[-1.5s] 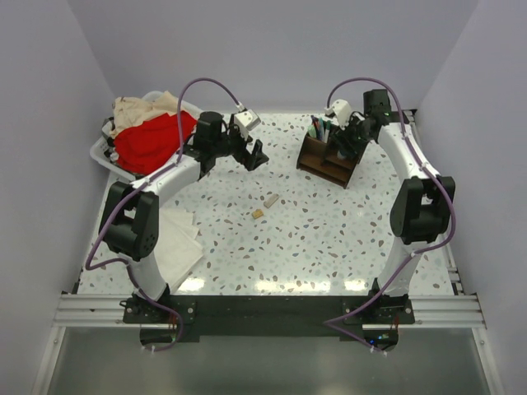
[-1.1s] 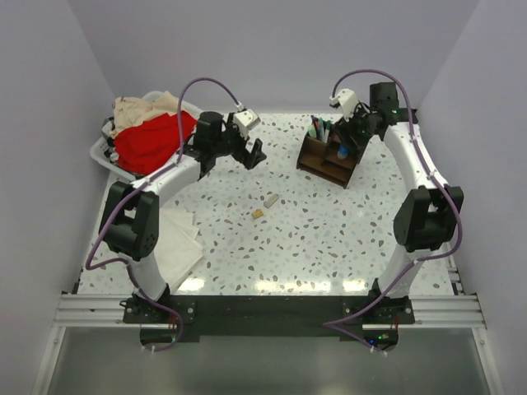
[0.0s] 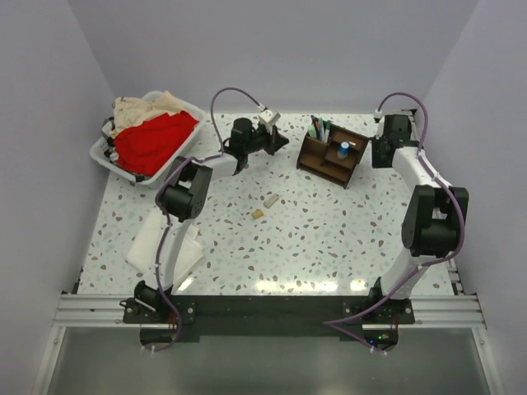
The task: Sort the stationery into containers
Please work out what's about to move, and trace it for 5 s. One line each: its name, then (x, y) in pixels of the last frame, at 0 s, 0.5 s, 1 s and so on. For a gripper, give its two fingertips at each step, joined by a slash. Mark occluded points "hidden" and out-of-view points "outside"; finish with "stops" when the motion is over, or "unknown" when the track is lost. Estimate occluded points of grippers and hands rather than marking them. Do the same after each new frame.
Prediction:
brown wooden desk organizer: (332, 155) (330, 151) (329, 148) (327, 145) (325, 142) stops
blue glue bottle: (343, 150) (342, 146) (341, 142) (340, 139) (338, 136) (336, 136) hidden hidden (335, 136) stops
robot's left gripper: (289, 141)/(289, 141) (304, 139)/(304, 139) (299, 152)/(299, 152) (298, 152)/(298, 153) (297, 154)/(297, 154) (250, 133)/(271, 141) (227, 161)/(244, 178) (239, 185)/(249, 198) (222, 187)/(238, 201) (218, 194)/(234, 209) (216, 193)/(233, 208)
robot's right gripper: (378, 164)/(378, 164) (369, 159)/(369, 159) (362, 147)/(362, 147) (360, 142)/(360, 142) (357, 134)/(357, 134) (371, 140)/(378, 140) (325, 167)/(341, 160) (303, 200)/(309, 185) (288, 203)/(282, 188) (276, 207)/(267, 195) (278, 206)/(269, 194)

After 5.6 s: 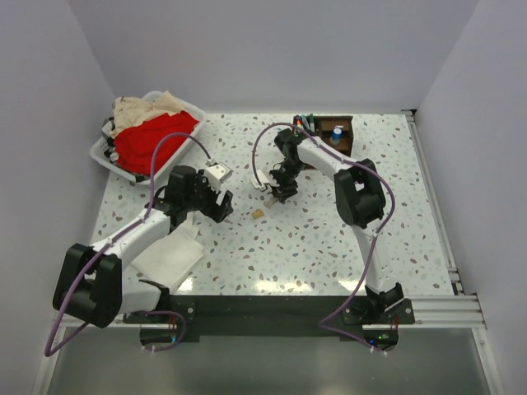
long grey-beige eraser: (271, 201) (271, 201) (273, 202) (273, 202) (273, 202) (273, 202) (273, 202) (272, 201) (291, 180) hidden hidden
robot's left gripper: (216, 195)/(232, 210) (216, 195)/(232, 210) (218, 193)/(234, 207) (221, 195)/(237, 209) (218, 194)/(235, 208) (217, 196)/(234, 210) (216, 196)/(233, 210) (215, 196)/(233, 210) (216, 188)/(234, 201) (210, 171)/(233, 183) (205, 172)/(229, 182)
robot's right gripper: (280, 202)/(274, 194) (279, 201)/(275, 195) (283, 199)/(283, 199) (290, 197)/(288, 185) (280, 197)/(273, 185) (281, 205)/(271, 195) (280, 205)/(272, 197) (278, 200)/(277, 198) (298, 184)/(299, 181) (330, 168)/(332, 167) (341, 165)/(344, 165)

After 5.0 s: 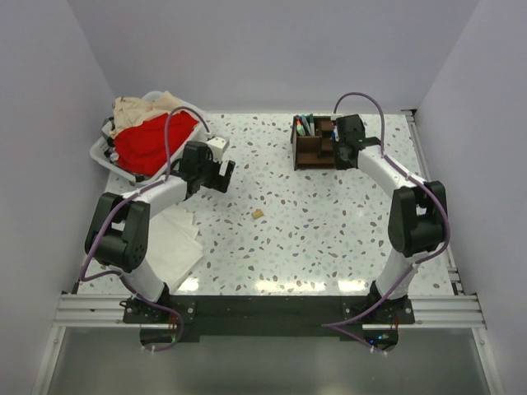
robot's left gripper: (205, 172)/(228, 182) (204, 174)/(228, 184) (204, 175)/(228, 185) (204, 176)/(228, 185) (204, 175)/(228, 184) (198, 174)/(222, 184) stops
robot's right gripper: (342, 165)/(345, 165) (343, 161)/(345, 161) (340, 157)/(343, 157) (334, 156)/(347, 155) (331, 168)/(345, 165) (283, 210)/(280, 197) (268, 220)/(260, 206) (262, 216)/(254, 205) (263, 218)/(256, 209) (263, 217)/(258, 209) (262, 213)/(260, 210)

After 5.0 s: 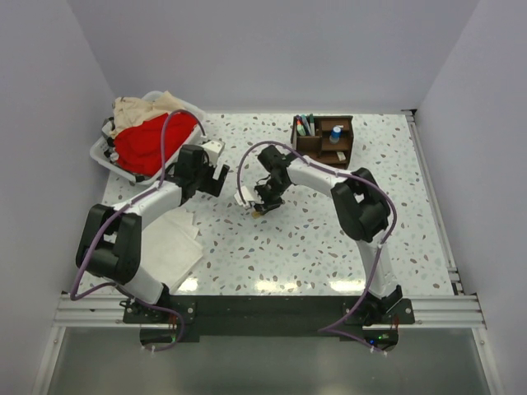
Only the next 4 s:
small yellow eraser: (258, 214) (281, 192) (306, 167) (333, 146) hidden hidden hidden hidden hidden
robot's right gripper: (262, 213)/(260, 209) (283, 187)/(284, 183) (311, 172)/(314, 169) (336, 164)/(340, 163) (335, 166)/(339, 165) (334, 161)/(338, 160) (332, 157)/(342, 156) (330, 159)/(345, 159) (335, 162)/(362, 161)

